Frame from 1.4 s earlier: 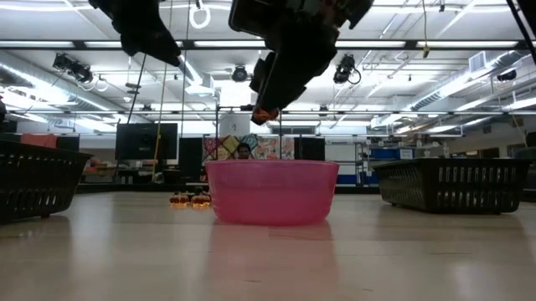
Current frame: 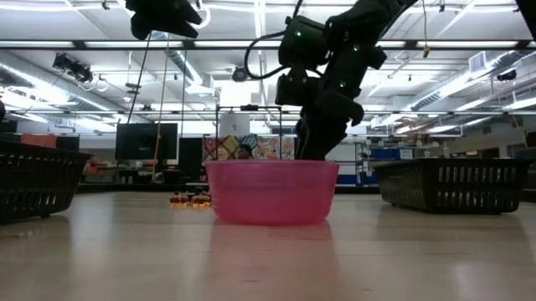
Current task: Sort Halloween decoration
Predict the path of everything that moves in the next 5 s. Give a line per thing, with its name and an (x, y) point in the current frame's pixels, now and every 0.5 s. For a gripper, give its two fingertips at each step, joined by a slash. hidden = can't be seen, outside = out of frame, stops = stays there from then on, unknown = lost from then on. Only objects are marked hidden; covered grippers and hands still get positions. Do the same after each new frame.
small orange pumpkin: hidden hidden hidden hidden (275, 135) (258, 122) hidden hidden hidden hidden hidden
robot's left gripper: (197, 32)/(201, 22) (199, 37)/(204, 28) (199, 37)/(204, 28) (198, 38)/(203, 29) (198, 38)/(203, 29) (198, 38)/(203, 30) (197, 36)/(201, 27) (202, 74)/(204, 64) (183, 127)/(191, 121) (175, 126)/(184, 119) (156, 124)/(162, 117)
robot's right gripper: (301, 173)/(296, 173) (306, 195)/(301, 193) (303, 205)/(298, 202) (303, 204)/(301, 203) (272, 130)/(268, 138) (251, 129)/(247, 139) (260, 128)/(258, 146) (297, 141)/(300, 145) (297, 180)/(298, 181) (290, 198)/(288, 197) (291, 203)/(290, 202)

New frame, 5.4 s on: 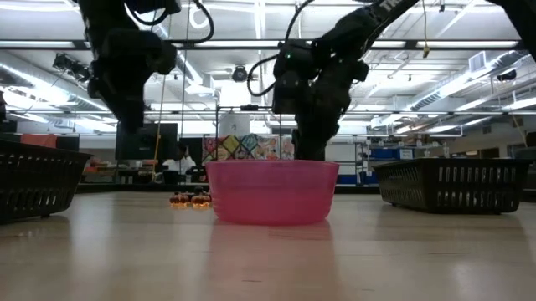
robot's left gripper: (134, 130)/(139, 126) (131, 131)/(135, 127) (163, 112)/(165, 102) (180, 132)/(179, 126) (205, 173)/(204, 173) (208, 175)/(205, 173) (202, 204)/(198, 205) (201, 206)/(199, 207) (216, 179)/(215, 179) (247, 145)/(247, 145) (241, 166)/(236, 163)
robot's right gripper: (296, 167)/(295, 170) (293, 152)/(291, 156) (286, 161)/(282, 167) (280, 165)/(278, 172) (292, 96)/(291, 104) (300, 80)/(299, 87) (302, 81)/(300, 88) (302, 81)/(300, 88) (304, 85)/(303, 91) (318, 93)/(317, 98) (317, 87)/(316, 94)

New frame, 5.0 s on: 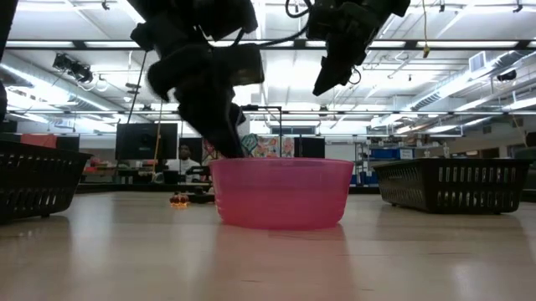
small orange pumpkin: hidden hidden (208, 201) (199, 200) (193, 199) (191, 198) (193, 198) (197, 197) (198, 196) (219, 165) (255, 131)
robot's left gripper: (241, 166)/(236, 163) (234, 201)/(223, 203) (222, 206)/(210, 208) (209, 199)/(197, 202) (207, 192)/(194, 195) (197, 203)/(182, 206) (192, 206)/(185, 207) (193, 201)/(191, 201) (197, 196)/(196, 196) (211, 177)/(210, 177) (277, 92)/(277, 91)
robot's right gripper: (317, 87)/(316, 94) (318, 85)/(316, 92) (316, 84)/(315, 91) (310, 80)/(309, 87) (307, 78)/(306, 85) (307, 78)/(306, 85) (307, 78)/(306, 85) (307, 78)/(306, 85) (307, 80)/(307, 87) (307, 80)/(307, 87) (318, 94)/(318, 98)

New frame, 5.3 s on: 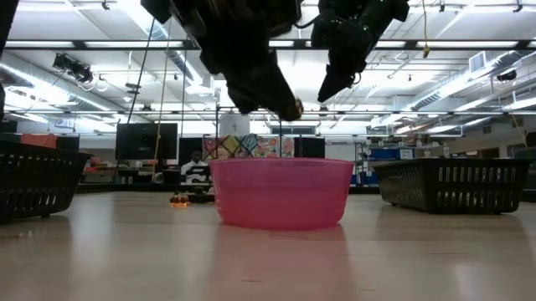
small orange pumpkin: (291, 109) (289, 152) hidden hidden hidden hidden hidden hidden hidden hidden hidden
robot's left gripper: (290, 107)/(290, 105) (289, 155)/(290, 148) (240, 136)/(237, 127) (212, 178)/(199, 177) (241, 186)/(222, 188) (246, 197)/(224, 200) (244, 203)/(226, 207) (239, 204)/(234, 205) (249, 189)/(246, 190) (289, 111)/(287, 108) (292, 138)/(290, 134)
robot's right gripper: (320, 95)/(320, 100) (320, 95)/(319, 99) (315, 91)/(314, 95) (308, 87)/(309, 92) (308, 87)/(310, 93) (308, 87)/(310, 92) (309, 87)/(310, 93) (309, 88)/(310, 93) (311, 89)/(312, 94) (320, 100)/(322, 103) (314, 96)/(315, 99)

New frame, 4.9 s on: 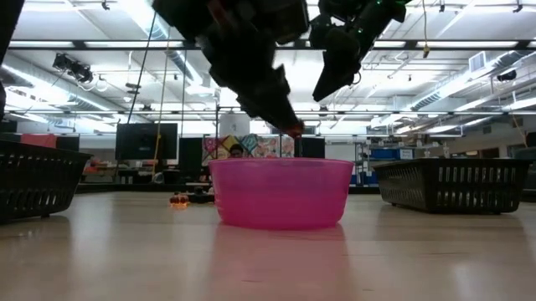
pink plastic bowl: (281, 192) (281, 192) (305, 191) stops
small orange pumpkin: (179, 200) (179, 200) (179, 200) (179, 200) (179, 200) (179, 200) (179, 200) (179, 200) (194, 200) (230, 201) (250, 203)
robot's left gripper: (292, 124)/(290, 120) (305, 172)/(304, 169) (322, 173)/(323, 171) (310, 157)/(310, 149) (224, 133)/(218, 129) (179, 180)/(171, 179) (178, 195)/(170, 196) (180, 206)/(176, 207) (181, 203)/(179, 203) (220, 181)/(220, 181) (246, 165)/(244, 163)

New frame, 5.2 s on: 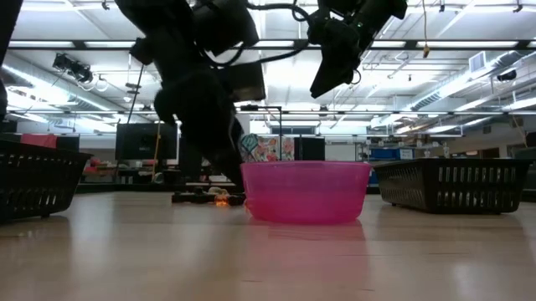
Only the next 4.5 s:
robot's left gripper: (245, 182)/(241, 181) (259, 203)/(253, 205) (265, 200)/(263, 201) (272, 195)/(272, 195) (279, 185)/(278, 185) (287, 182)/(283, 183) (288, 199)/(283, 201) (273, 193)/(279, 198) (268, 154)/(276, 152) (268, 93)/(275, 87)
robot's right gripper: (312, 91)/(313, 96) (312, 91)/(314, 96) (312, 91)/(314, 96) (312, 91)/(314, 96) (325, 99)/(325, 103) (320, 96)/(321, 101) (319, 96)/(320, 100) (319, 96)/(320, 100) (304, 94)/(304, 99) (289, 139)/(286, 144)

